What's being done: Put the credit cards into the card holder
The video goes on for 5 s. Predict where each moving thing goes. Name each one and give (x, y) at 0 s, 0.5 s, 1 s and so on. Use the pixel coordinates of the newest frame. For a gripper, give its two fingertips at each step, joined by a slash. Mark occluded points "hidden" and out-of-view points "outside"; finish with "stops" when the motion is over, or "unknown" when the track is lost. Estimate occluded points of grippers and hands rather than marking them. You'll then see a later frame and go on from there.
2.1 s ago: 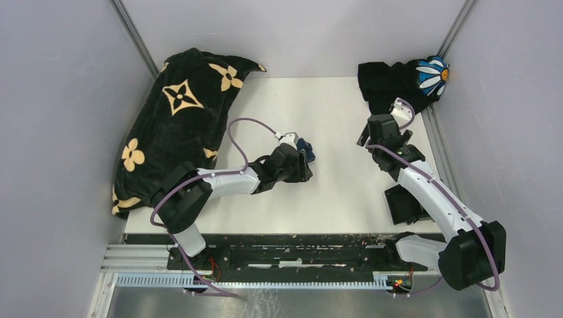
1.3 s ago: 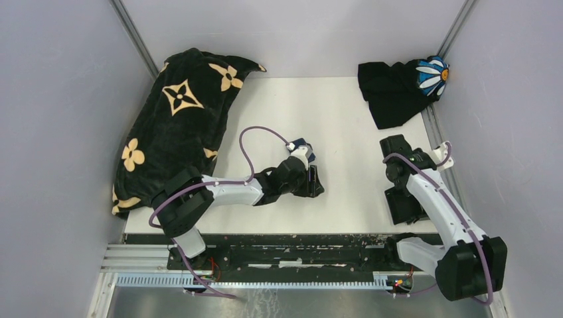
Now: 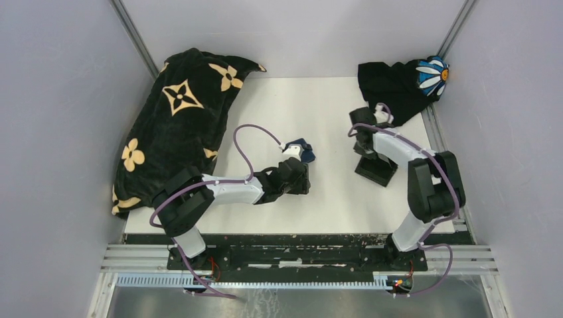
black card tray: (379, 163) (342, 144) (335, 144) (330, 144) stops
robot's left gripper: (297, 183)/(309, 184) (285, 178)/(297, 178) (275, 172)/(287, 171) (274, 171)/(286, 169) (275, 163)/(287, 161) (283, 145)/(293, 144) (292, 144)/(301, 142) (297, 143)/(307, 142) stops
robot's right gripper: (365, 154)/(367, 155) (325, 143)/(327, 143) (311, 150)/(313, 149) (307, 150)/(321, 146) (317, 130)/(332, 127) (314, 127)/(328, 126) (314, 127)/(328, 127) (316, 129)/(329, 129) stops

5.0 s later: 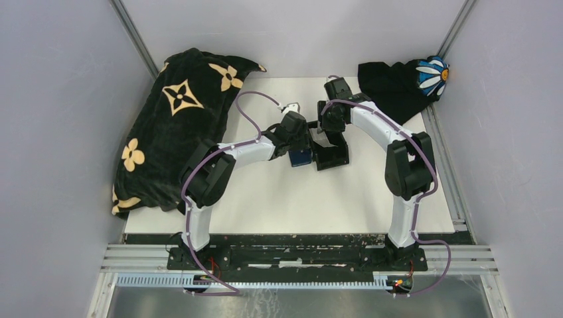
black credit card: hidden hidden hidden hidden hidden hidden hidden hidden hidden (331, 147) (323, 171)
robot's left gripper: (300, 143)/(309, 142) (300, 143)/(309, 142) (301, 144)/(309, 143) (301, 144)/(309, 143) (301, 144)/(310, 143) (301, 144)/(310, 143) (301, 144)/(310, 143) (301, 144)/(310, 143) (295, 144)/(306, 143) (284, 145)/(297, 146) (299, 160)/(307, 168)
robot's right gripper: (319, 131)/(330, 131) (325, 136)/(337, 135) (324, 138)/(330, 138) (321, 130)/(323, 130) (321, 132)/(324, 132) (326, 139)/(333, 138) (332, 143)/(337, 142) (335, 143)/(335, 143) (337, 139)/(337, 139) (336, 141)/(336, 141) (330, 172)/(330, 172)

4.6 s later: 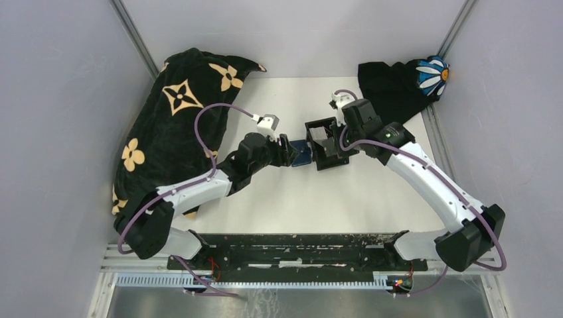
black card tray: (327, 143) (327, 143) (327, 143) (327, 143) (327, 143) (327, 143) (327, 144) (333, 142) (341, 140) (346, 138) (347, 137)
black credit card: (331, 147) (321, 177) (313, 189) (308, 192) (304, 184) (295, 160) (286, 154) (286, 150) (290, 147) (289, 148) (286, 155)
robot's left gripper: (287, 149)/(298, 151) (301, 163)/(309, 172) (307, 178)/(312, 188) (311, 188)/(311, 189) (311, 183)/(311, 183) (294, 156)/(294, 156) (281, 147)/(281, 147) (289, 147)/(289, 147) (292, 145)/(292, 145) (288, 144)/(288, 144) (284, 151)/(284, 151)
robot's right gripper: (334, 149)/(334, 149) (329, 179)/(329, 179) (322, 189)/(322, 189) (316, 190)/(316, 190) (315, 180)/(322, 179) (308, 156)/(311, 156) (299, 146)/(299, 146) (310, 142)/(310, 142) (323, 139)/(323, 139) (324, 135)/(328, 134) (311, 137)/(316, 135)

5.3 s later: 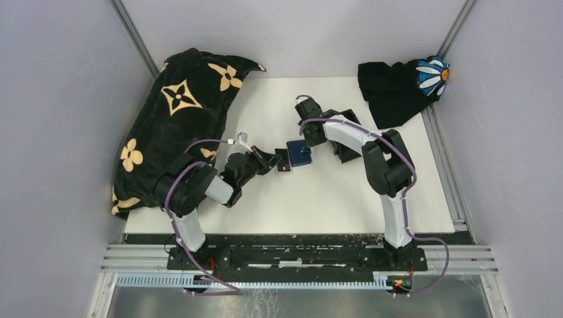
blue card holder: (299, 153) (290, 156) (283, 160) stops
robot's left gripper: (280, 156)/(280, 156) (277, 154)/(277, 154) (271, 153)/(271, 153) (269, 154)/(269, 154) (273, 154)/(273, 154) (274, 154)/(274, 154) (275, 152)/(275, 152) (273, 151)/(274, 150) (270, 156)/(272, 153) (265, 162)/(269, 158) (265, 161)/(268, 158)
robot's right gripper: (312, 144)/(316, 143) (302, 151)/(306, 149) (297, 154)/(303, 152) (289, 153)/(297, 150) (286, 154)/(293, 154) (281, 152)/(287, 153) (279, 153)/(284, 155) (279, 152)/(279, 152) (281, 153)/(281, 153) (278, 150)/(278, 150) (284, 156)/(284, 156)

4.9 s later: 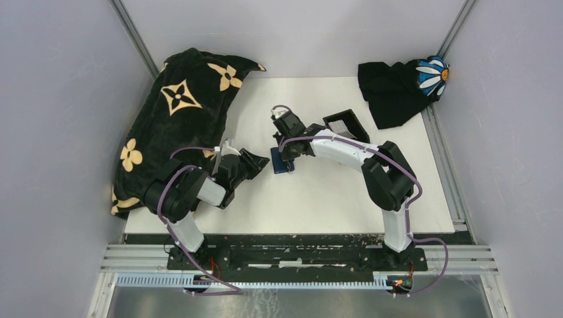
black credit card: (288, 160) hidden hidden hidden hidden (295, 151) stops
robot's right gripper: (284, 156)/(284, 156) (288, 153)/(288, 153) (292, 151)/(292, 151) (299, 150)/(299, 150) (299, 148)/(299, 148) stops

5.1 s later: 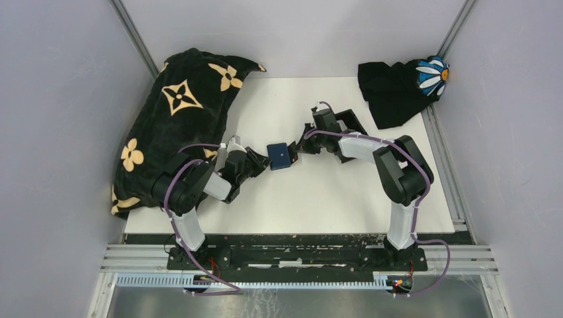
black credit card: (293, 152) (293, 152) (292, 152) (292, 152) (292, 152) (292, 151) (291, 151) (289, 149) (286, 150) (283, 151) (279, 154)
robot's right gripper: (295, 149)/(295, 149) (295, 149)/(295, 149) (294, 150)/(294, 150) (294, 149)/(294, 149) (294, 149)/(294, 149) (294, 149)/(294, 149) (294, 149)/(294, 149) (292, 146)/(292, 146) (288, 147)/(288, 147) (282, 151)/(282, 151) (270, 152)/(270, 152)

